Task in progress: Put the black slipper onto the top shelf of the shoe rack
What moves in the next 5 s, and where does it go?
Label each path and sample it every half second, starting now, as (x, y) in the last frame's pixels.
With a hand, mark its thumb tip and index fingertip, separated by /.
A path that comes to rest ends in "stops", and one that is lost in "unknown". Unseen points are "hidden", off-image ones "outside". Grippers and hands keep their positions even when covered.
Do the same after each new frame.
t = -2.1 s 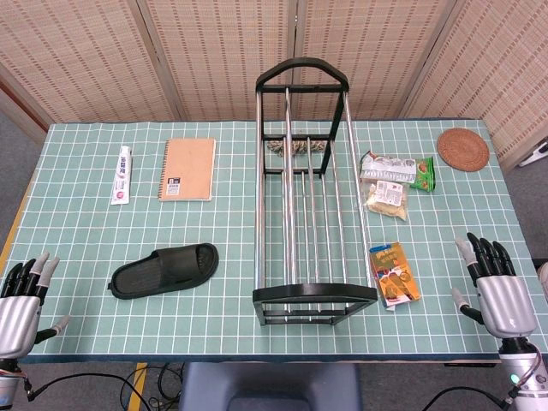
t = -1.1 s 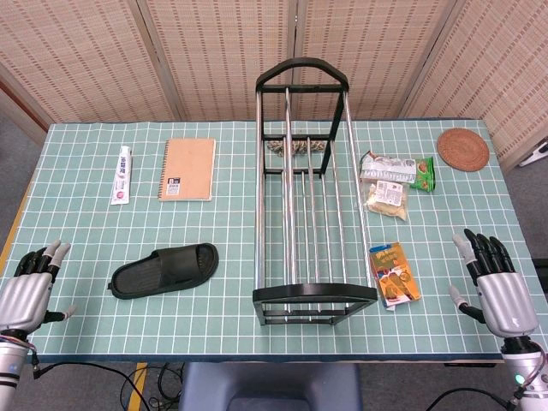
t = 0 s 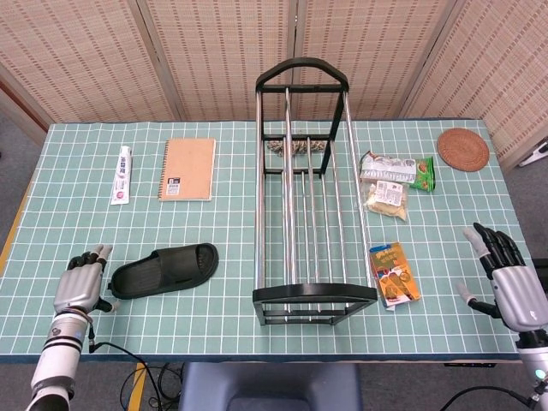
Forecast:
left robot hand: (117, 304)/(110, 247) (130, 299)/(120, 244) (140, 296)/(129, 242) (141, 297)/(134, 245) (138, 297)/(133, 246) (136, 297)/(133, 248) (137, 297)/(137, 249) (138, 297)/(140, 249) (139, 296)/(142, 249) (138, 296)/(140, 253) (137, 296)/(138, 254)

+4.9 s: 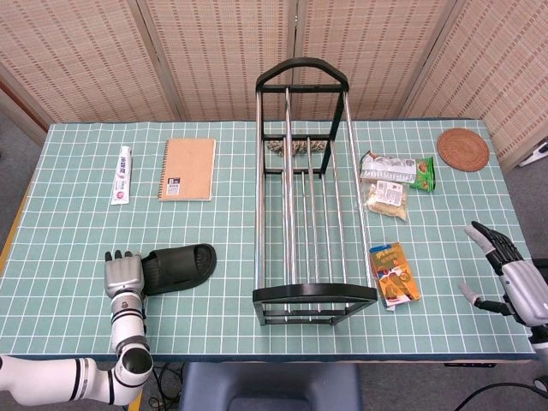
black slipper: (162, 271) (165, 270) (166, 268) (165, 266) (165, 266) (161, 266) (158, 258) (155, 251) (147, 241) (139, 235) (142, 233)
left robot hand: (137, 296)/(138, 254) (139, 294)/(140, 252) (141, 293)/(139, 250) (144, 293)/(139, 250) (142, 292)/(138, 249) (137, 291)/(132, 248) (133, 285)/(129, 239) (128, 278)/(125, 229) (117, 271)/(115, 218) (109, 265)/(106, 213) (111, 263)/(109, 210)
right robot hand: (461, 285)/(467, 228) (461, 283)/(468, 227) (464, 280)/(471, 225) (462, 280)/(470, 224) (462, 280)/(470, 224) (461, 279)/(469, 224) (462, 277)/(471, 223) (457, 276)/(465, 221) (451, 277)/(456, 222) stops

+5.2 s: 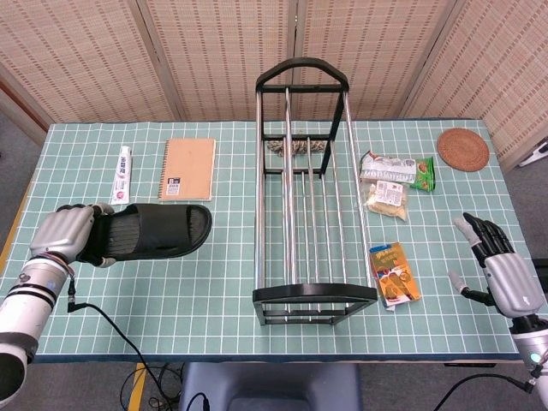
black slipper: (144, 232) (166, 232) (180, 226) (192, 222) (203, 225) (214, 226) (233, 228) (246, 230) (254, 231) (261, 232) (267, 232)
left robot hand: (111, 262)/(110, 209) (134, 260)/(134, 207) (150, 254)/(149, 200) (161, 250)/(160, 196) (172, 253)/(171, 200) (184, 253)/(184, 200) (201, 254)/(204, 201) (213, 255)/(216, 203) (220, 256)/(224, 205) (227, 257)/(232, 205) (233, 255)/(240, 202)
right robot hand: (450, 273)/(456, 220) (450, 274)/(455, 221) (450, 276)/(454, 221) (450, 278)/(454, 223) (454, 279)/(459, 223) (456, 280)/(463, 224) (456, 281)/(463, 225) (456, 283)/(462, 227) (456, 285)/(462, 229) (456, 287)/(461, 230) (455, 289)/(458, 231)

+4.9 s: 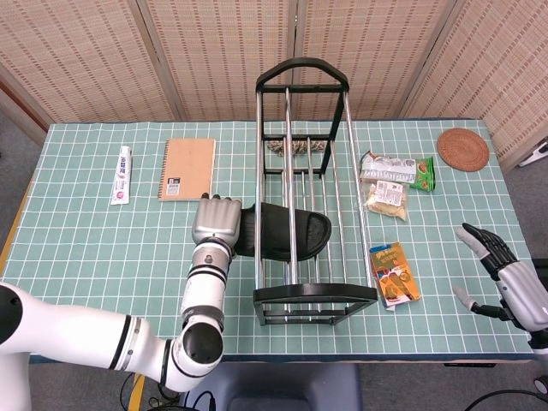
left robot hand: (232, 255)/(239, 202) (236, 255)/(243, 202) (240, 255)/(246, 203) (238, 255)/(246, 195) (225, 252)/(231, 187) (198, 249)/(199, 181) (161, 256)/(160, 195) (149, 265)/(148, 211) (155, 266)/(154, 213) (161, 266)/(162, 212) (169, 265)/(171, 212)

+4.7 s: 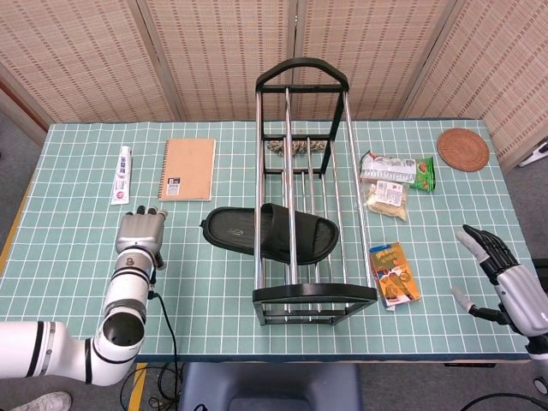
black slipper: (271, 233) (271, 233) (271, 233) (271, 233) (276, 234) (283, 234) stops
left robot hand: (164, 265)/(164, 212) (174, 265)/(176, 212) (181, 266)/(187, 213) (190, 267)/(199, 215) (197, 268)/(205, 216) (204, 269)/(213, 218) (207, 270)/(215, 218) (194, 266)/(200, 211) (166, 263)/(170, 202) (133, 270)/(134, 205) (78, 318)/(74, 253)
right robot hand: (454, 290)/(458, 234) (456, 290)/(462, 234) (458, 290)/(465, 234) (460, 292)/(467, 235) (462, 292)/(469, 235) (462, 294)/(471, 236) (461, 295)/(469, 237) (459, 294)/(467, 237) (455, 292)/(460, 236) (450, 290)/(452, 235) (456, 285)/(462, 234)

